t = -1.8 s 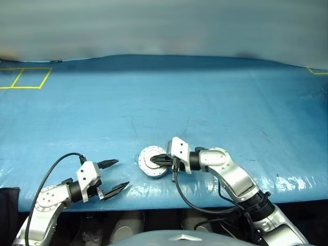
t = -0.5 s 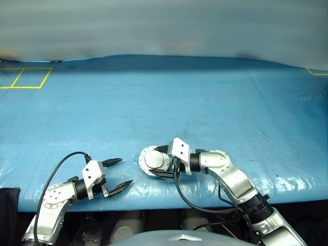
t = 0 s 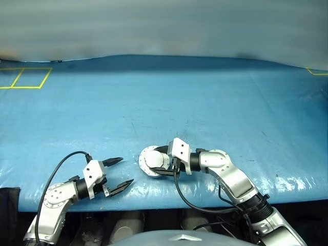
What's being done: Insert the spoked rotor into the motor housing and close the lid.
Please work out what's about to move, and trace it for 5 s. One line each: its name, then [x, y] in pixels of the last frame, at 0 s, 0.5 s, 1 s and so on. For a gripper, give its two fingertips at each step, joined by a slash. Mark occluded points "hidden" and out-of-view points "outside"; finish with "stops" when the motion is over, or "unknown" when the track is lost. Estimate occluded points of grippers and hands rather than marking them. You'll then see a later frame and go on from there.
round silver lid: [154, 160] [156, 160] [156, 160] [155, 159] [155, 159] [155, 158] [156, 158] [158, 158] [159, 159] [159, 159] [155, 148]
round silver motor housing: [154, 163] [156, 163] [156, 162] [155, 162] [155, 161] [155, 161] [156, 161] [158, 161] [159, 162] [159, 162] [155, 151]
left gripper: [124, 158]/[134, 179] [125, 159]/[136, 179] [126, 159]/[137, 179] [128, 156]/[138, 176] [133, 148]/[141, 159] [143, 157]/[144, 159] [145, 155]/[146, 157] [146, 156]/[147, 157] [147, 157]/[148, 158] [147, 157]/[148, 159] [143, 147]/[146, 150]
right gripper: [153, 149]/[150, 169] [154, 149]/[151, 169] [154, 149]/[151, 168] [153, 148]/[150, 167] [153, 147]/[150, 167] [154, 147]/[150, 166] [159, 148]/[153, 164] [171, 152]/[161, 160] [170, 162]/[163, 163] [170, 163]/[166, 159] [168, 151]/[165, 147]

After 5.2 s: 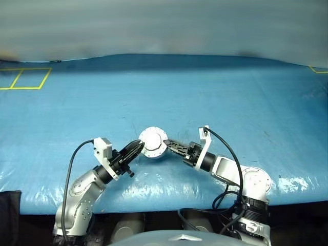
round silver lid: [153, 141] [148, 126] [144, 127] [141, 129] [138, 132] [138, 133] [138, 133] [138, 134] [115, 130] [99, 128] [97, 128]
round silver motor housing: [153, 144] [148, 129] [145, 129] [142, 131] [138, 134] [138, 134] [138, 135] [139, 135] [116, 132] [100, 131] [98, 131]
left gripper: [141, 140]/[145, 143] [135, 136]/[140, 137] [134, 137]/[138, 136] [139, 136]/[144, 133] [140, 134]/[146, 129] [139, 132]/[144, 127] [139, 131]/[143, 125] [139, 132]/[143, 126] [117, 129]/[119, 122] [102, 129]/[101, 120] [100, 129]/[99, 119]
right gripper: [166, 145]/[163, 141] [163, 132]/[160, 127] [160, 132]/[157, 127] [158, 134]/[154, 129] [155, 136]/[151, 131] [155, 137]/[151, 131] [155, 137]/[151, 131] [155, 134]/[151, 127] [165, 120]/[163, 114] [168, 118]/[167, 113] [168, 119]/[167, 115]

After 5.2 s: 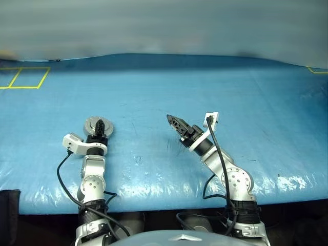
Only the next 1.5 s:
round silver lid: [98, 128] [94, 131] stops
left gripper: [101, 130]/[100, 119] [96, 132]/[92, 121] [106, 118]/[117, 118] [128, 120]/[146, 131]
right gripper: [168, 119]/[167, 115] [167, 121]/[166, 117] [179, 118]/[173, 120] [188, 117]/[178, 122]

